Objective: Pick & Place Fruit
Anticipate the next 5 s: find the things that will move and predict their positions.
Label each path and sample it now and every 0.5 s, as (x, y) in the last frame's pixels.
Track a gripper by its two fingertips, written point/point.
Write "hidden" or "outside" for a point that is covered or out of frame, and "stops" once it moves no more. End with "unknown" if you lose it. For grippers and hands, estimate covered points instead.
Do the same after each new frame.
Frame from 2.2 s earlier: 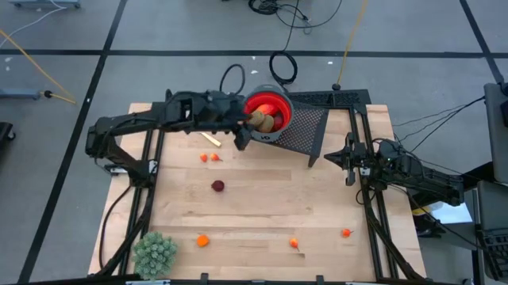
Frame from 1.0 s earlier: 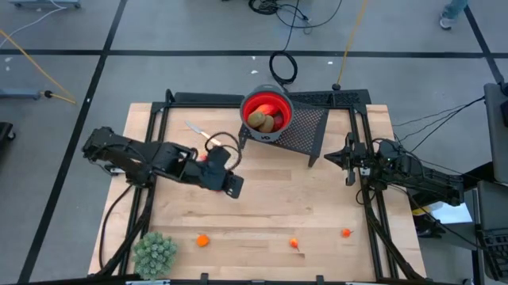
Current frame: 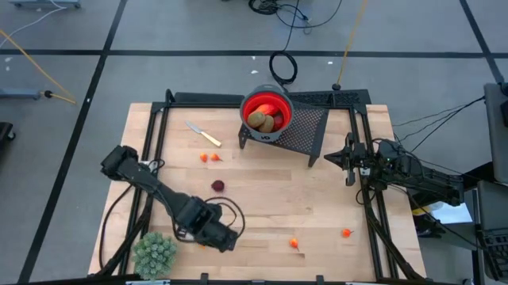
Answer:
small orange: (202, 241) hidden hidden hidden hidden hidden hidden hidden (222, 226) (235, 214) (255, 212)
robot's left gripper: (212, 243)/(212, 243) (200, 245)/(202, 247) (198, 233)/(206, 245) (192, 230)/(201, 246) (195, 232)/(203, 247) (197, 233)/(205, 247) (199, 235)/(205, 245) (205, 236)/(208, 243) (219, 229)/(223, 236) (238, 210)/(242, 216) (262, 213)/(263, 219)

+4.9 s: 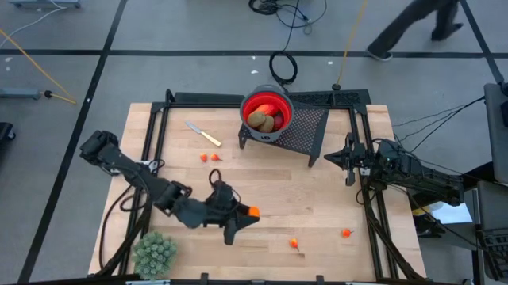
small orange: (253, 213) (261, 208) (258, 206) (262, 178) (264, 162) (267, 153) (268, 139) (266, 109) (261, 92) (262, 89) (268, 91)
robot's left gripper: (258, 212)/(260, 219) (268, 208)/(265, 216) (266, 205)/(260, 214) (269, 175)/(267, 179) (271, 160)/(269, 159) (271, 158)/(272, 162) (271, 135)/(276, 140) (269, 102)/(274, 109) (263, 88)/(267, 95) (265, 88)/(269, 94) (269, 89)/(273, 95)

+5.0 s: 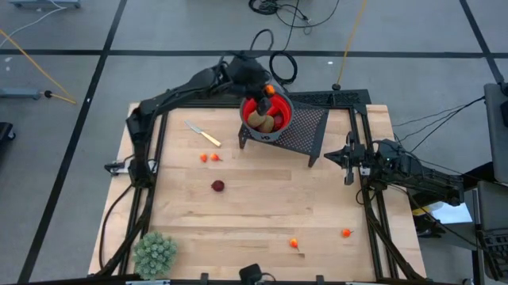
small orange: (268, 91) (263, 101) hidden hidden hidden hidden (254, 105) stops
robot's left gripper: (269, 89)/(273, 95) (263, 100)/(267, 105) (258, 105)/(262, 110) (258, 105)/(262, 110) (257, 103)/(263, 111) (253, 94)/(259, 101) (247, 106)/(251, 111) (236, 135)/(239, 137) (231, 161)/(231, 161) (216, 175)/(216, 175) (207, 173)/(207, 173)

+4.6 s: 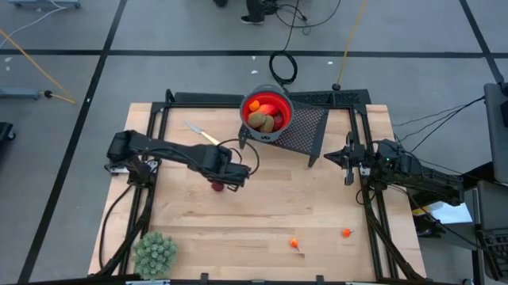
robot's left gripper: (216, 175)/(216, 175) (203, 172)/(203, 172) (201, 149)/(202, 149) (194, 139)/(200, 140) (196, 149)/(208, 148) (194, 154)/(206, 153) (196, 158)/(208, 158) (196, 158)/(207, 157) (198, 157)/(205, 157) (199, 158)/(204, 158) (202, 154)/(207, 153)

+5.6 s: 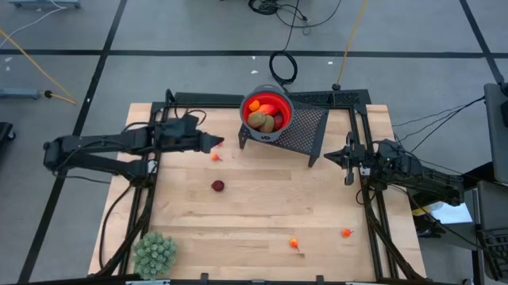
small red-yellow fruit: (218, 142) (217, 135) (210, 141) (211, 124) (229, 135) (255, 133) (265, 119) (261, 111) hidden hidden hidden
robot's left gripper: (222, 138)/(224, 138) (223, 130)/(221, 135) (213, 135)/(211, 142) (211, 114)/(209, 115) (232, 133)/(233, 136) (260, 128)/(264, 133) (275, 114)/(278, 119) (262, 103)/(266, 108) (253, 102)/(257, 106) stops

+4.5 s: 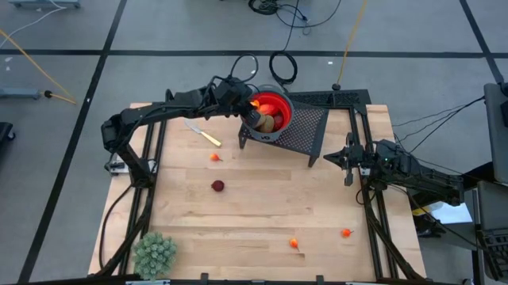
robot's left gripper: (253, 103)/(257, 107) (250, 105)/(254, 108) (249, 105)/(255, 111) (245, 98)/(253, 105) (252, 120)/(257, 130) (254, 134)/(257, 140) (261, 149)/(262, 149) (246, 152)/(246, 153) (223, 155)/(223, 156) (211, 157)/(211, 157) (204, 157)/(204, 157)
robot's right gripper: (324, 157)/(324, 157) (324, 157)/(324, 157) (324, 157)/(324, 157) (324, 157)/(324, 157) (324, 157)/(324, 157) (324, 162)/(324, 162) (327, 171)/(327, 171) (324, 173)/(324, 173) (320, 174)/(320, 174) (317, 185)/(317, 185) (318, 207)/(318, 207)

